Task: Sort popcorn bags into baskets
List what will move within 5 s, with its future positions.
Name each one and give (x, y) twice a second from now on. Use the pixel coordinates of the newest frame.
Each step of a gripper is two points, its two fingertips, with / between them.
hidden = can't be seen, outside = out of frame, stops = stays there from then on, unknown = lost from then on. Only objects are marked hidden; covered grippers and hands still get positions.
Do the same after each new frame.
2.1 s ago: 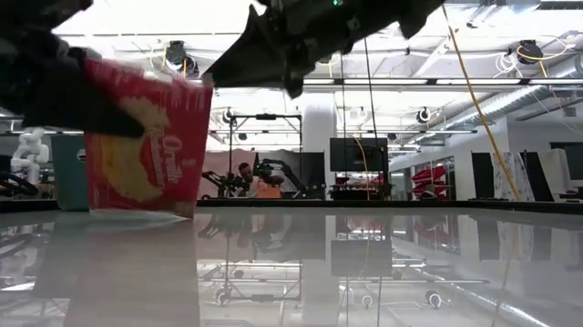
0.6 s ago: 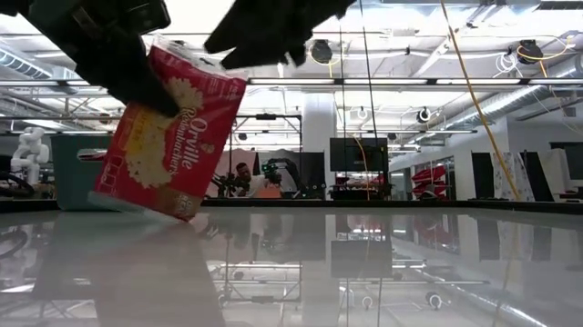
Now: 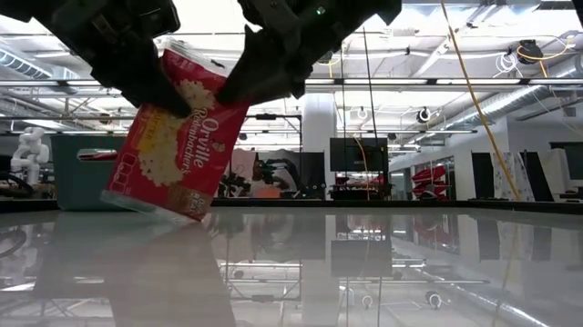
red popcorn bag: (179, 134) hidden hidden hidden hidden hidden hidden hidden (281, 18) (256, 53) (231, 89)
robot's left gripper: (190, 115)/(189, 114) (190, 106)/(188, 94) (162, 70)/(160, 56) (147, 29)/(141, 12) outside outside outside outside (227, 4)/(227, 0) (190, 84)/(190, 83) (188, 87)/(188, 85)
robot's right gripper: (224, 101)/(232, 108) (240, 96)/(242, 98) (275, 28)/(276, 30) outside outside outside outside outside outside/(331, 26) (303, 73)/(314, 89) (262, 60)/(274, 75)

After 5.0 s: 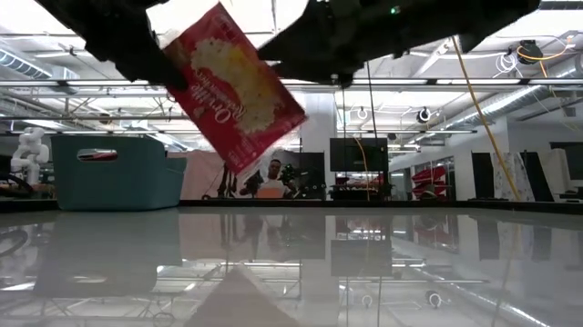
red popcorn bag: (231, 89) (247, 85) (271, 60) (295, 21) (300, 9) (293, 7) (251, 15) (176, 44) (131, 75) (118, 101) (113, 131)
robot's left gripper: (188, 87)/(188, 85) (198, 88)/(196, 85) (187, 98)/(187, 90) (220, 20)/outside outside outside outside (170, 39)/(171, 37) (121, 75)/(123, 75) (112, 103)/(115, 102) (108, 114)/(114, 114)
robot's right gripper: (262, 60)/(274, 75) (243, 95)/(244, 96) (270, 59)/(270, 61) (286, 6)/(286, 9) outside outside (290, 19)/(297, 32) (292, 69)/(299, 74) (292, 74)/(295, 80) (295, 73)/(297, 81) (297, 71)/(298, 79)

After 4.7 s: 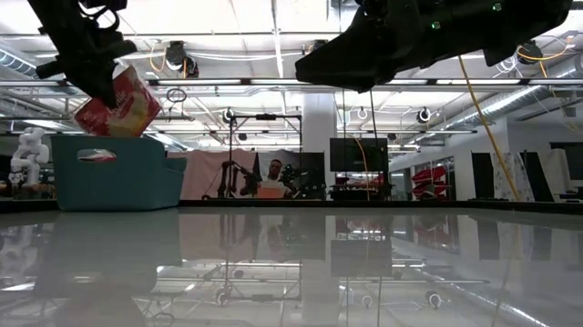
red popcorn bag: (117, 110) (111, 146) (109, 160) stops
robot's left gripper: (112, 109)/(115, 108) (102, 114)/(112, 115) (112, 112)/(121, 112) (157, 48)/(157, 47) (166, 65)/(166, 64) (161, 96)/(160, 96) (153, 105)/(153, 104) (146, 91)/(146, 91) (135, 70)/(135, 70) stops
robot's right gripper: (297, 71)/(298, 79) (297, 72)/(298, 80) (300, 80)/(300, 86) (326, 44)/(326, 45) (371, 70)/(371, 70) (404, 97)/(404, 97) (424, 101)/(424, 101) (431, 89)/(431, 89) (443, 80)/(443, 80) (453, 102)/(453, 102) (462, 97)/(462, 97)

